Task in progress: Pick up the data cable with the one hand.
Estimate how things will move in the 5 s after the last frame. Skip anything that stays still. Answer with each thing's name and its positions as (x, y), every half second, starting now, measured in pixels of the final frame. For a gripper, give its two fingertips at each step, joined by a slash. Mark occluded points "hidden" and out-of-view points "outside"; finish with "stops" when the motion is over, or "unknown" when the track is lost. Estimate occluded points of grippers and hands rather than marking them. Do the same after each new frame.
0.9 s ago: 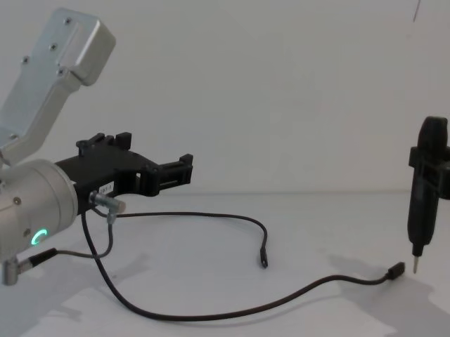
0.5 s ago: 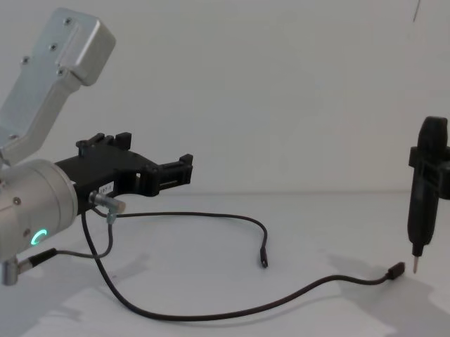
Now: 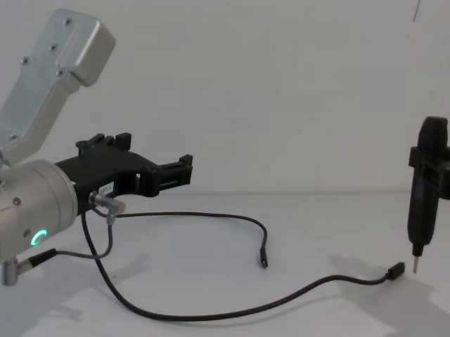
black data cable: (219, 275) (219, 275) (219, 275) (219, 275) (219, 275) (219, 275) (219, 275) (219, 275) (219, 275) (214, 272) (209, 268)
black voltage tester pen: (426, 188) (426, 188) (426, 188) (426, 188) (426, 188) (426, 188) (426, 188) (426, 188) (426, 188) (426, 185) (427, 168)
left gripper: (187, 168)/(124, 142) (190, 170)/(128, 143) (205, 178)/(148, 151) (233, 195)/(180, 171) (279, 224)/(226, 202) (321, 247)/(267, 223) (342, 266)/(300, 245) (357, 281)/(327, 263) (351, 281)/(333, 269) (339, 275)/(335, 271) (333, 267)/(330, 263)
right gripper: (423, 166)/(415, 157) (423, 166)/(415, 157) (423, 166)/(415, 157) (423, 166)/(415, 157) (423, 166)/(415, 157) (423, 166)/(415, 157) (423, 166)/(415, 157) (423, 166)/(415, 157) (423, 166)/(415, 157) (423, 162)/(415, 153) (425, 144)/(417, 136)

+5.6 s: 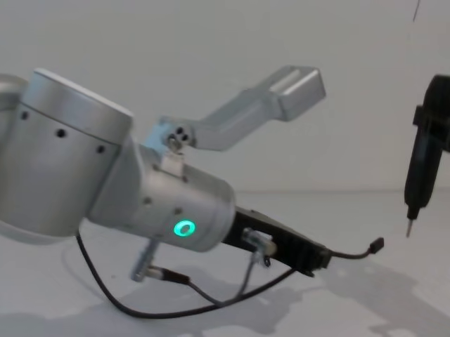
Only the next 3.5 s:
black data cable: (202, 263) (202, 253) (201, 244) (204, 242) stops
black voltage tester pen: (428, 147) (427, 123) (426, 99) (426, 94) (425, 106) (420, 111) (416, 112) (411, 113)
left gripper: (327, 258)/(323, 253) (307, 240)/(303, 234) (287, 222)/(283, 214) (286, 217)/(281, 208) stops
right gripper: (427, 123)/(419, 115) (431, 93)/(422, 86) (435, 62)/(425, 57) (432, 60)/(423, 55) (427, 74)/(418, 70) (420, 80)/(412, 76) (416, 81)/(407, 77) (412, 82)/(403, 78)

